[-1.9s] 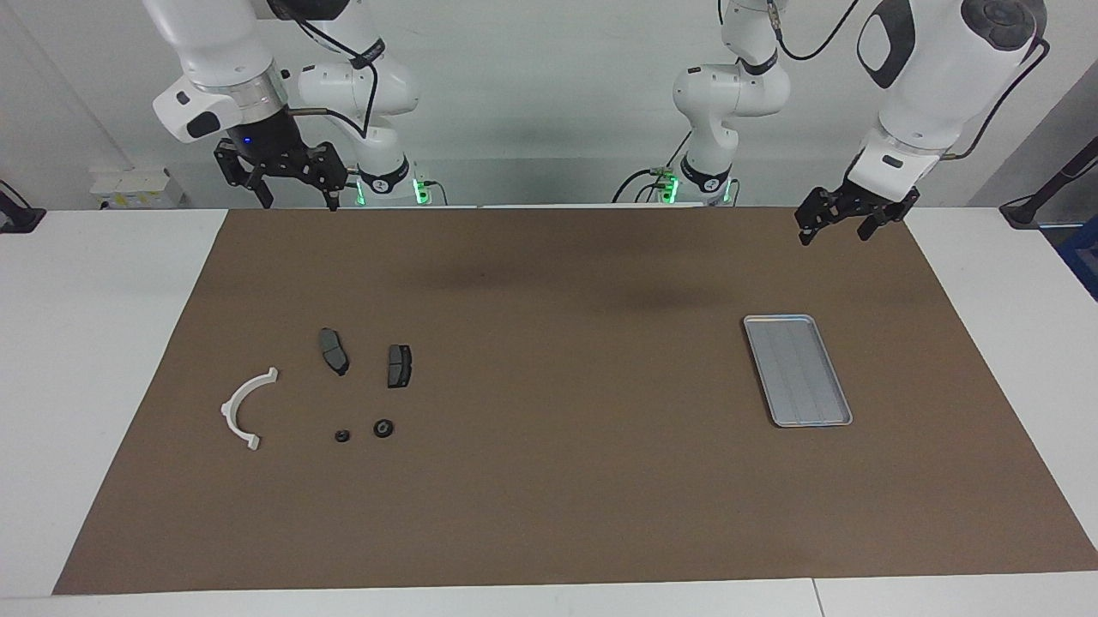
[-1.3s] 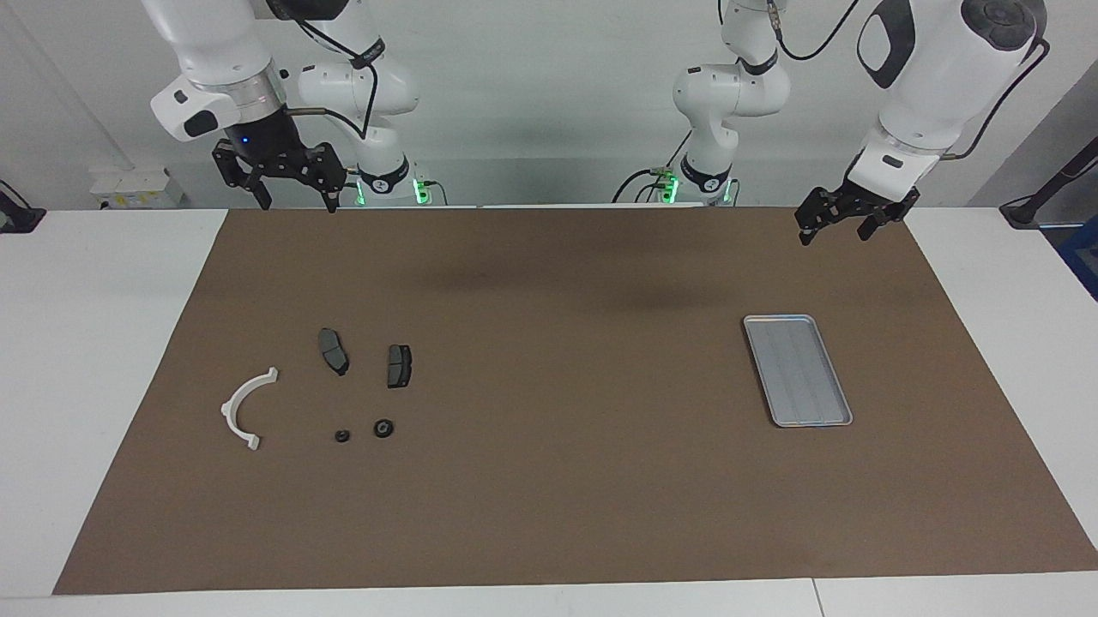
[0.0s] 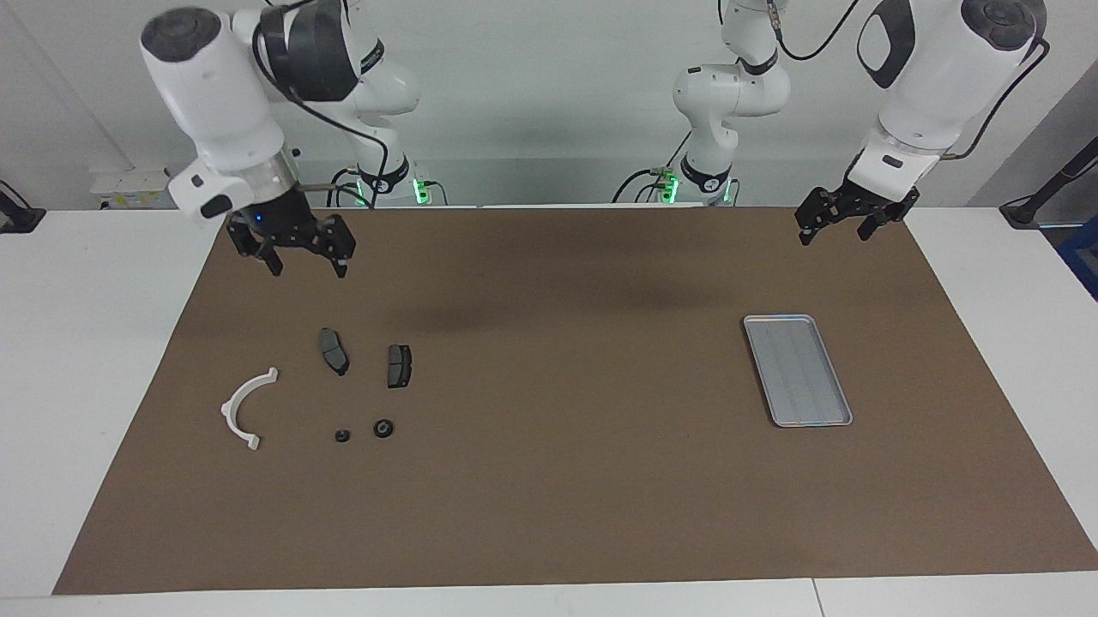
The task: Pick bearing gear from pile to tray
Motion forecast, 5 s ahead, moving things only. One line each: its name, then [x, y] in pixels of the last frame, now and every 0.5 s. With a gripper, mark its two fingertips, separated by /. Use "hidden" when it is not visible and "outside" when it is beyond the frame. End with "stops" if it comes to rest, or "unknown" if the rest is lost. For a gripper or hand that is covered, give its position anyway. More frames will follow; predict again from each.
larger black bearing gear: [383, 428] [383, 428] [383, 428] [383, 428] [383, 428] [383, 428] [383, 428] [381, 428] [376, 421] [435, 368] [571, 325]
robot's left gripper: [808, 240]/[862, 235] [808, 240]/[862, 235] [808, 240]/[862, 235] [810, 240]/[864, 235] [812, 241]/[865, 236] [816, 245]/[869, 238] [817, 247]/[871, 240] [819, 249]/[873, 242] [820, 251]/[875, 245] stops
robot's right gripper: [281, 273]/[341, 275] [338, 380]/[390, 382] [349, 414]/[399, 420] [353, 424]/[401, 432] [359, 424]/[403, 433] [361, 420]/[402, 430] [366, 419]/[399, 427] [375, 420]/[391, 424] [372, 413]/[389, 418] [416, 359]/[434, 365] [574, 312]/[588, 322]

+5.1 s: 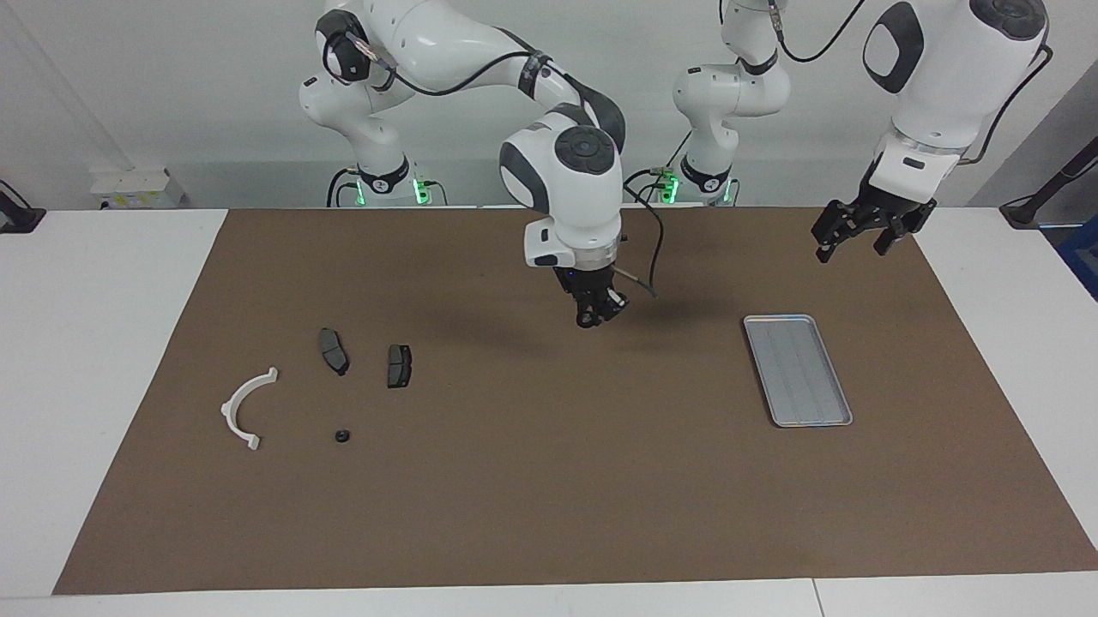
larger black bearing gear: [587, 320] [621, 347] [617, 360] stops
robot's left gripper: [828, 258]/[881, 250] [829, 262]/[881, 254] [821, 271]/[872, 263] [784, 278]/[835, 270] [643, 339]/[690, 328] [605, 369]/[648, 355] [602, 371]/[643, 358] [593, 368]/[634, 356] [584, 360]/[625, 349] [588, 358]/[628, 346] [601, 358]/[616, 353]
robot's right gripper: [584, 312]/[598, 322] [618, 345]/[630, 355] [615, 355]/[627, 364] [565, 347]/[597, 379] [492, 353]/[533, 384] [492, 353]/[533, 384] [443, 356]/[490, 382] [291, 418]/[339, 435] [312, 413]/[361, 428] [311, 413]/[360, 429] [304, 431]/[354, 446]

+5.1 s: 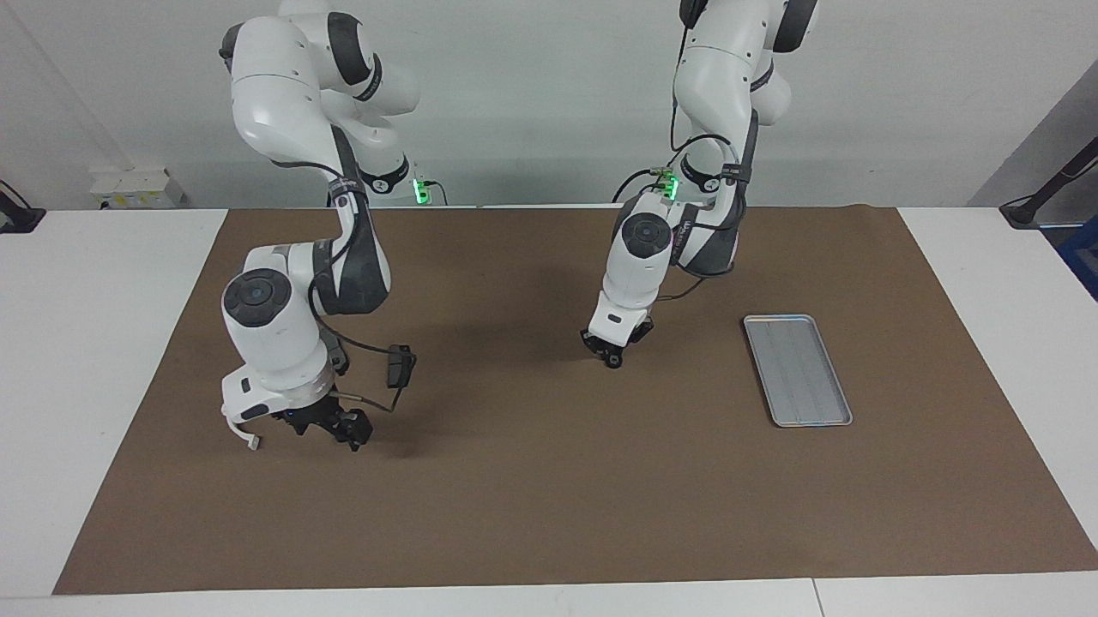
larger black bearing gear: [614, 360] [638, 366] [790, 351] [850, 337] [813, 335] [792, 342] [785, 344] stops
smaller black bearing gear: [341, 435] [341, 435] [341, 435] [341, 435] [341, 435] [341, 435] [341, 435] [341, 428] [363, 388] [449, 353] [550, 343]
robot's left gripper: [602, 357]/[615, 354] [622, 363]/[635, 360] [783, 344]/[798, 342] [839, 331]/[853, 331] [807, 328]/[820, 328] [776, 339]/[789, 338] [774, 339]/[786, 339] [773, 338]/[786, 338] [771, 339]/[783, 338] [767, 328]/[809, 327] [778, 325]/[826, 322]
robot's right gripper: [304, 431]/[354, 446] [301, 430]/[349, 445] [318, 430]/[364, 443] [319, 436]/[365, 447] [319, 436]/[361, 447] [326, 439]/[356, 446] [336, 442]/[348, 445] [335, 441]/[346, 443] [348, 390]/[361, 392] [476, 340]/[489, 345] [557, 339]/[568, 345]

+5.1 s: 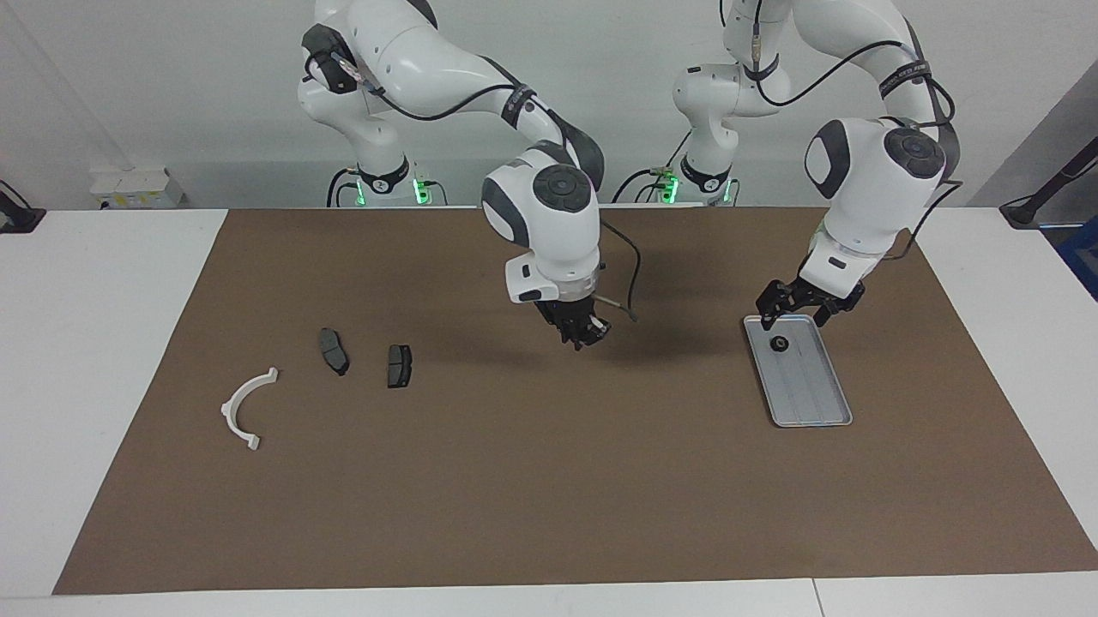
smaller black bearing gear: [575, 341] [585, 368] stops
robot's left gripper: [767, 327]/[816, 323] [766, 330]/[814, 326] [747, 330]/[795, 324] [709, 331]/[756, 321] [615, 347]/[660, 336] [575, 355]/[618, 343] [568, 363]/[611, 351] [568, 369]/[610, 358] stops
robot's right gripper: [568, 342]/[578, 348] [578, 372]/[588, 377] [572, 369]/[588, 379] [524, 359]/[562, 387] [438, 382]/[485, 404] [381, 390]/[433, 405] [342, 396]/[397, 403] [280, 360]/[340, 359] [260, 273]/[323, 272] [259, 221]/[322, 221] [274, 211]/[335, 208]

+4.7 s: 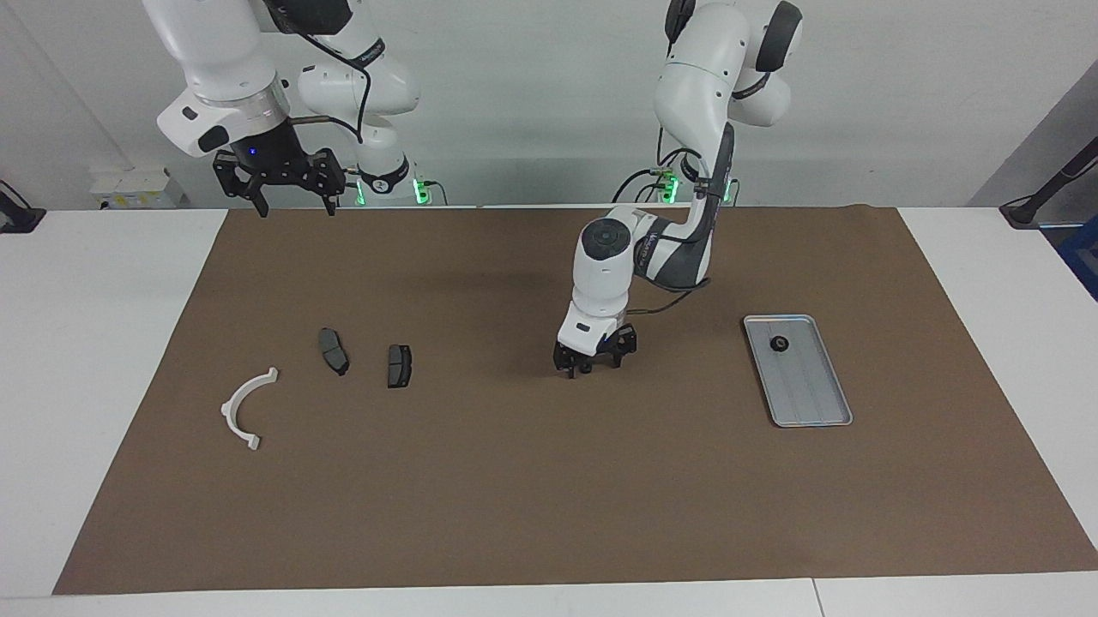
smaller black bearing gear: [585, 368] [585, 368] [585, 368] [667, 370] [805, 367] [813, 375] [805, 380] stops
robot's left gripper: [571, 376]/[613, 366] [573, 376]/[611, 366] [581, 374]/[592, 371] [647, 378]/[658, 374] [822, 365]/[835, 363] [810, 379]/[822, 377] [801, 386]/[813, 384] [800, 386]/[811, 385] [796, 386]/[807, 385] [787, 386]/[813, 382] [827, 348]/[876, 338]

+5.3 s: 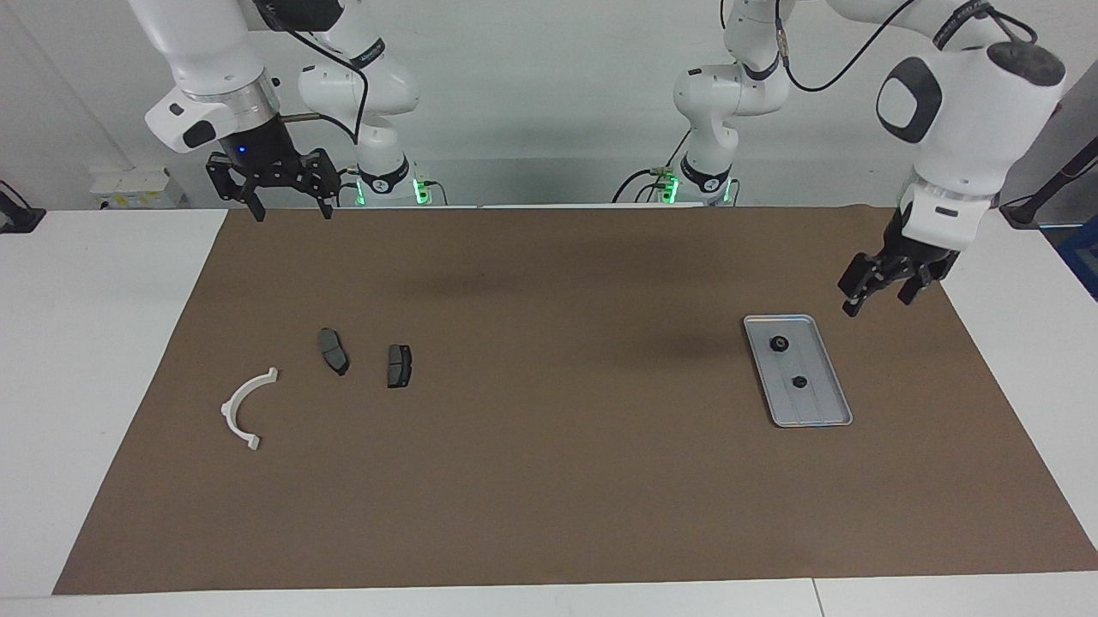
robot's left gripper: [857, 304]/[908, 293] [860, 202]/[911, 192] [846, 208]/[898, 199] [847, 208]/[900, 200] [828, 202]/[882, 194] [820, 206]/[872, 198] [821, 211]/[874, 204] [825, 227]/[877, 220] stops

